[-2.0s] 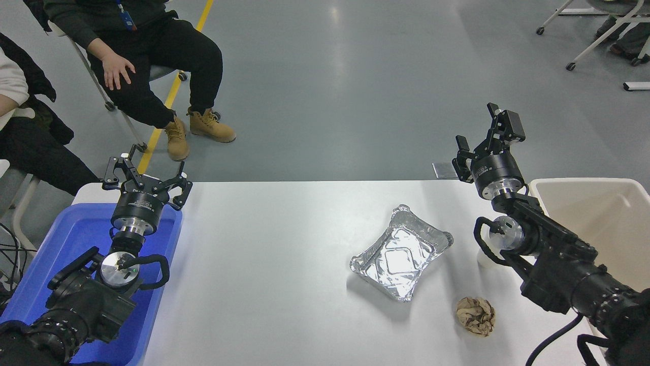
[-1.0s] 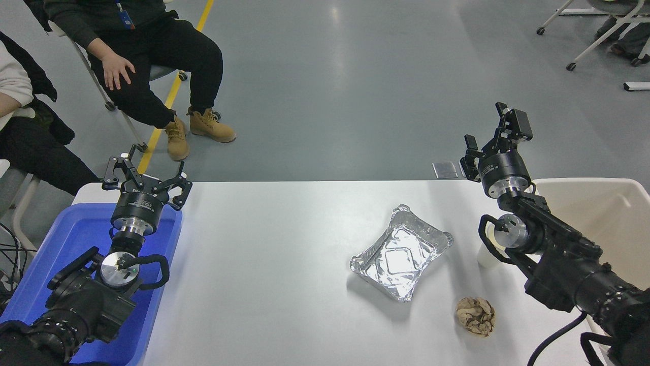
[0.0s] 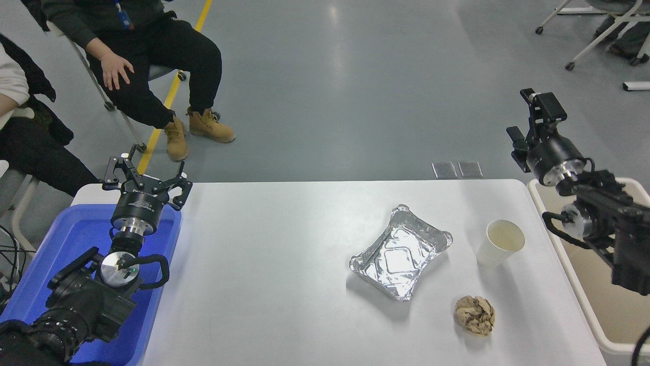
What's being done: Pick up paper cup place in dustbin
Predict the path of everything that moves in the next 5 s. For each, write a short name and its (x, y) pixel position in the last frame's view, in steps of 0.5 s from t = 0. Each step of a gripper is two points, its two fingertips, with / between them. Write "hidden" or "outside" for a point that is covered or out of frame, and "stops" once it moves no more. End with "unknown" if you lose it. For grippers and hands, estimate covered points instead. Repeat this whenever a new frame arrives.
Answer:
robot's right gripper: (524, 95)/(508, 129) (498, 80)/(509, 110) (484, 115)/(522, 129) (497, 120)/(546, 124) (482, 152)/(531, 153) (505, 199)/(552, 198) (508, 225)/(551, 225) (509, 239)/(551, 241) (510, 243)/(533, 244) (520, 243)/(520, 243) (522, 229)/(522, 229)

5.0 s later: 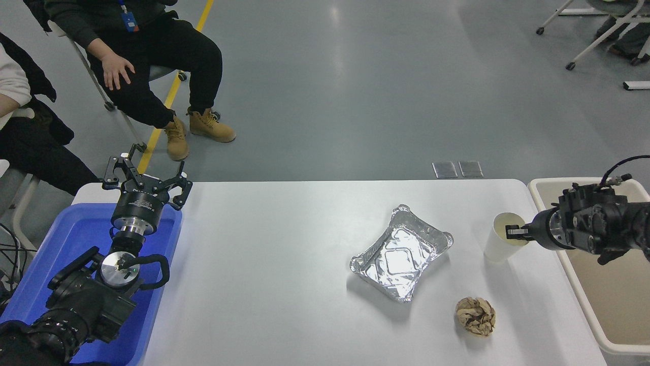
white paper cup: (505, 237) (524, 153) (549, 110) (595, 112) (649, 136) hidden (637, 245) hidden hidden hidden hidden
robot's right gripper: (522, 227)/(522, 227) (540, 164)/(540, 164) (560, 111)/(560, 111) (620, 106)/(620, 106) outside outside outside (636, 245)/outside (639, 219)/outside outside (589, 22)/(619, 54)

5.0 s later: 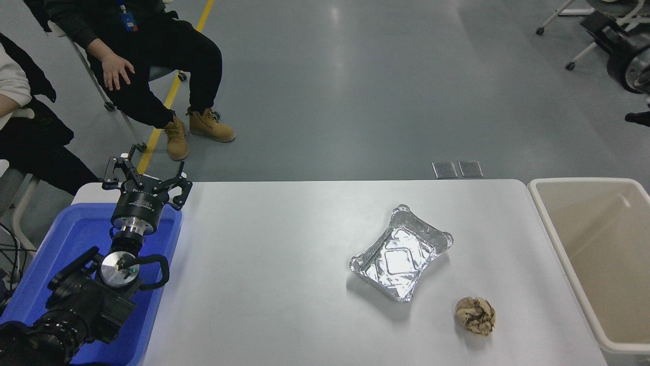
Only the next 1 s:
robot's right gripper: (588, 20)/(618, 53) (499, 54)/(539, 74) (442, 122)/(487, 132)

